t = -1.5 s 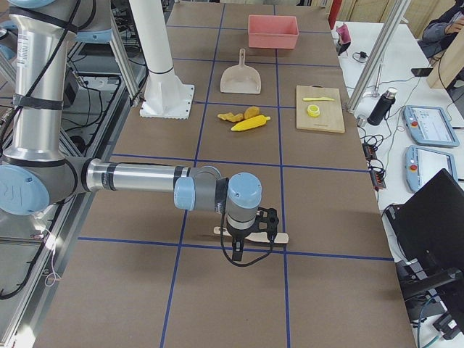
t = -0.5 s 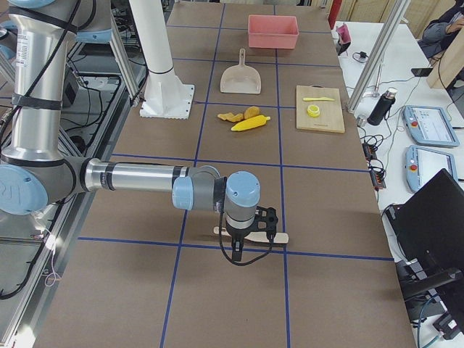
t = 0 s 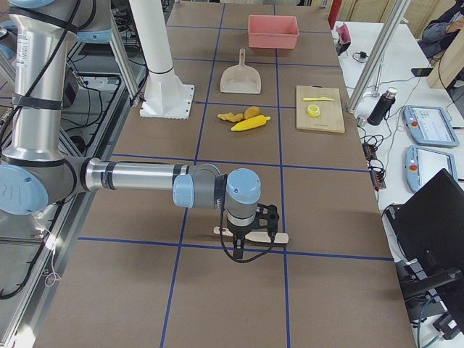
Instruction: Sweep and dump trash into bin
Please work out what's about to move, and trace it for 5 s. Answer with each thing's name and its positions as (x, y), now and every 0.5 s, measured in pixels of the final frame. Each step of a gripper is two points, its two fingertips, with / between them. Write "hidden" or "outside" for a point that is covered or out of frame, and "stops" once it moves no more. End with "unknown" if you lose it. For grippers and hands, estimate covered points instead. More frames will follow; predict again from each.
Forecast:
beige hand brush: (254, 236) (254, 236) (254, 236) (254, 236) (254, 236) (254, 235) (255, 233) (260, 223) (266, 203) (263, 176) (261, 154)
robot's left gripper: outside outside outside outside/(260, 2) (263, 8)/(255, 13) (257, 26)/(245, 31) (257, 42)/(243, 46) (256, 52)/(241, 54) (248, 58)/(233, 58) stops
robot's right gripper: (239, 228)/(238, 254) (240, 222)/(239, 248) (233, 220)/(231, 244) (228, 225)/(227, 248) (231, 228)/(230, 250) (232, 225)/(230, 245) (231, 230)/(230, 237) (235, 222)/(234, 228) (244, 199)/(244, 205) (239, 173)/(239, 179) (243, 146)/(243, 151)

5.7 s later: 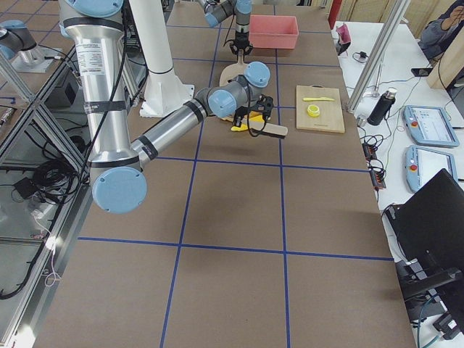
beige hand brush: (260, 128) (260, 120) (256, 122) (250, 126) (242, 125) (234, 125) (235, 122) (236, 120) (235, 114) (236, 106) (238, 101)
beige dustpan: (240, 76) (246, 79) (249, 84) (248, 88) (247, 91) (245, 94) stops
yellow corn cob: (250, 123) (250, 123) (250, 123) (250, 123) (251, 122) (251, 122) (250, 118) (249, 114) (248, 109) (248, 101) (249, 97)
brown potato: (252, 112) (252, 112) (252, 112) (252, 112) (252, 112) (252, 112) (251, 109) (250, 106) (249, 102) (248, 95) (248, 91)
robot's left gripper: (241, 61)/(241, 61) (247, 62)/(246, 62) (250, 68)/(250, 68) (249, 71)/(249, 71) (248, 74)/(248, 74) stops
robot's right gripper: (235, 119)/(234, 124) (235, 108)/(234, 113) (233, 112)/(232, 117) (224, 129)/(224, 134) (214, 126)/(214, 131) (214, 121)/(213, 126) (216, 119)/(216, 124) (218, 117)/(218, 121) (218, 111)/(218, 116) (218, 102)/(218, 106) (219, 97)/(219, 101)

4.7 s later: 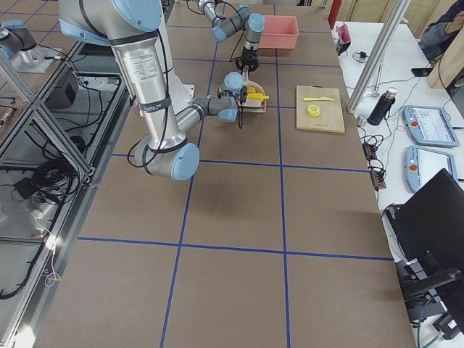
beige hand brush: (236, 103) (239, 99) (241, 96) (232, 103) (223, 109) (219, 107) (215, 106) (215, 104) (219, 100) (223, 97) (224, 96)
tan ginger root: hidden hidden (230, 112) (230, 112) (230, 112) (230, 112) (229, 111) (231, 109) (236, 106) (240, 103) (241, 102)
robot's right gripper: (219, 98)/(219, 103) (219, 95)/(219, 100) (222, 91)/(221, 96) (215, 95)/(213, 99) (203, 95)/(200, 99) (197, 95)/(194, 98) (197, 93)/(194, 96) (201, 92)/(198, 95) (205, 88)/(202, 92) (207, 86)/(205, 89) (208, 84)/(205, 88)

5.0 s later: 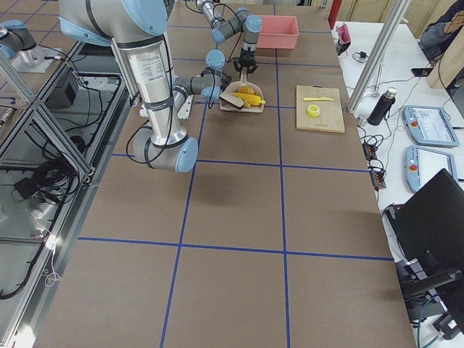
beige hand brush: (224, 96) (229, 95) (234, 95) (243, 111) (253, 129) (261, 148) (260, 170) (262, 203) (264, 214) (261, 214) (257, 213)
beige dustpan: (242, 94) (243, 94) (243, 94) (255, 78) (268, 61) (280, 42) (279, 16) (271, 3) (264, 0) (262, 0) (260, 0)
yellow corn cob: (246, 99) (247, 98) (248, 97) (259, 80) (272, 60) (283, 40) (280, 15) (271, 3) (264, 0) stops
brown potato: (246, 91) (246, 91) (247, 90) (256, 75) (267, 58) (277, 39) (276, 14) hidden hidden hidden hidden
tan ginger root: (241, 102) (240, 101) (238, 100) (249, 85) (262, 68) (274, 49) (277, 24) (272, 9) (265, 5) (262, 5) (261, 5)
robot's left gripper: (244, 78)/(244, 78) (246, 78)/(245, 78) (246, 78)/(245, 78) (247, 72)/(247, 72) (256, 58)/(256, 58) (265, 35)/(265, 35) (260, 11)/(260, 11) (251, 1)/(250, 1) outside outside outside
robot's right gripper: (208, 84)/(205, 88) (210, 82)/(207, 86) (216, 81)/(213, 85) (230, 90)/(228, 94) (237, 113)/(236, 118) (236, 142)/(235, 148) (237, 168)/(237, 173) (238, 202)/(239, 208) (239, 212)/(239, 218) (236, 211)/(235, 217) (232, 209)/(232, 215)

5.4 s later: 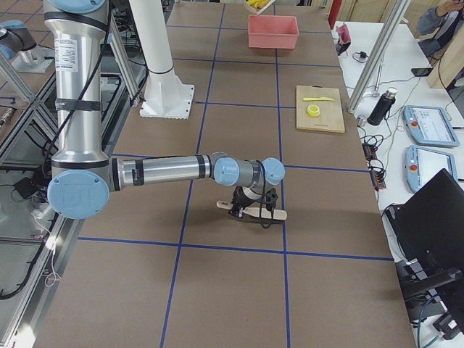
beige dustpan: (258, 0) (257, 2) (257, 4) (256, 4) (255, 3) (255, 0) hidden hidden hidden (273, 45) (268, 54)
yellow corn cob: (260, 1) (260, 8) (260, 16) (259, 22) (259, 28) stops
brown potato: hidden hidden (256, 7) (260, 18) (265, 28) stops
tan ginger root: (260, 5) (258, 16) (257, 26) hidden hidden hidden hidden hidden hidden hidden hidden
robot's left gripper: outside outside outside outside outside outside outside outside outside (264, 14)/(264, 14) (256, 40)/(256, 40)
robot's right gripper: (230, 207)/(230, 213) (230, 206)/(230, 212) (230, 205)/(230, 211) (230, 205)/(230, 211) (230, 205)/(230, 211) (230, 206)/(230, 211) (230, 205)/(230, 211) (231, 201)/(230, 213) (238, 194)/(237, 214) (253, 202)/(254, 224) (260, 215)/(263, 238)

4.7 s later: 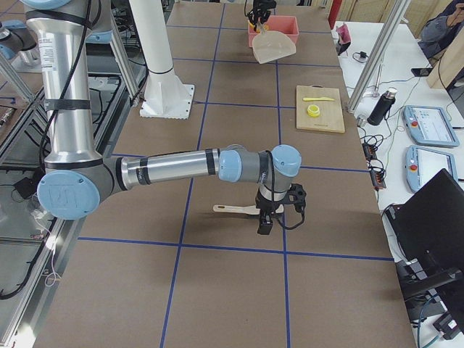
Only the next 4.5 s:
beige dustpan: (273, 45) (263, 62) (254, 77) (251, 81) stops
robot's left gripper: (258, 29)/(258, 29) (254, 50)/(253, 50) (249, 65)/(249, 65) (247, 69)/(247, 69) (254, 67)/(241, 66) (265, 51)/(251, 53) (281, 22)/(270, 28) (281, 0)/(276, 7) outside outside
robot's right gripper: (258, 208)/(260, 231) (260, 219)/(262, 242) (260, 220)/(263, 243) (263, 219)/(267, 242) (256, 218)/(257, 242) stops

